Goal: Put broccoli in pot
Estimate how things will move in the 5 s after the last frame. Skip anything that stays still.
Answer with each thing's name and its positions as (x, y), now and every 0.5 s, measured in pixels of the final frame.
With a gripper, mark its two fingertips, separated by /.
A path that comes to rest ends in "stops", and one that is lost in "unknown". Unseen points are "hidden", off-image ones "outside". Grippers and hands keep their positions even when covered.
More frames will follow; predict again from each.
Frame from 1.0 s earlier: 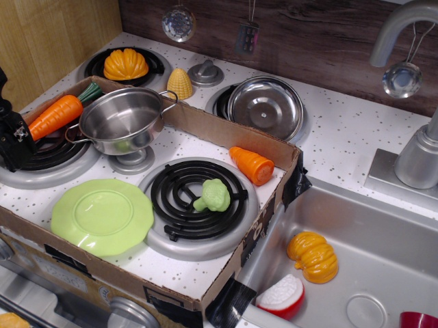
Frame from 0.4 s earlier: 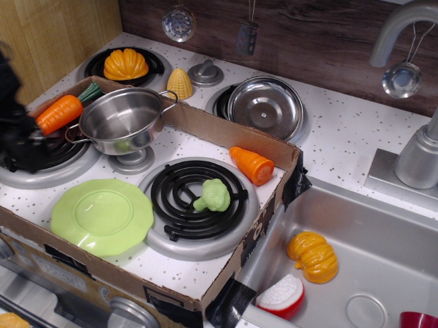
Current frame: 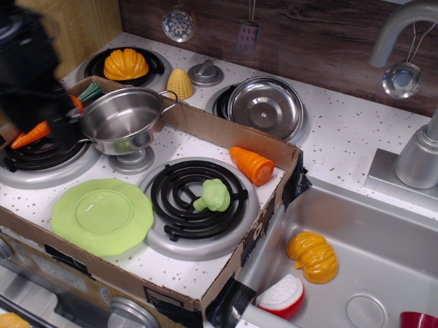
green toy broccoli: (214, 196) (214, 196) (214, 196) (214, 196) (214, 196) (214, 196) (214, 196) (213, 196) (211, 197) (167, 145) (94, 110)
black robot gripper: (25, 131)/(66, 151) (80, 151)/(129, 169) (134, 167)/(188, 185) (165, 141)/(223, 150) (172, 163)/(230, 164) (160, 185)/(219, 184) (175, 171)/(235, 169) (187, 201)/(241, 201) (191, 212)/(233, 213) (147, 155)/(189, 163) (80, 118)/(113, 127)

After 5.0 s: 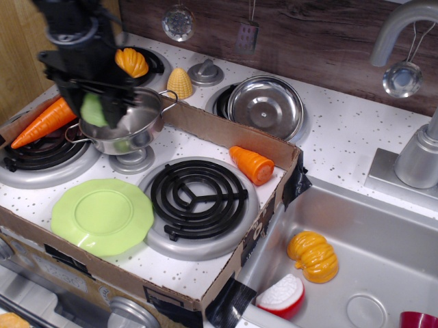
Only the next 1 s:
green toy broccoli: (94, 110) (90, 87) (125, 118)
black robot gripper: (80, 118)/(113, 127) (78, 88)/(108, 99) (101, 96)/(136, 107)

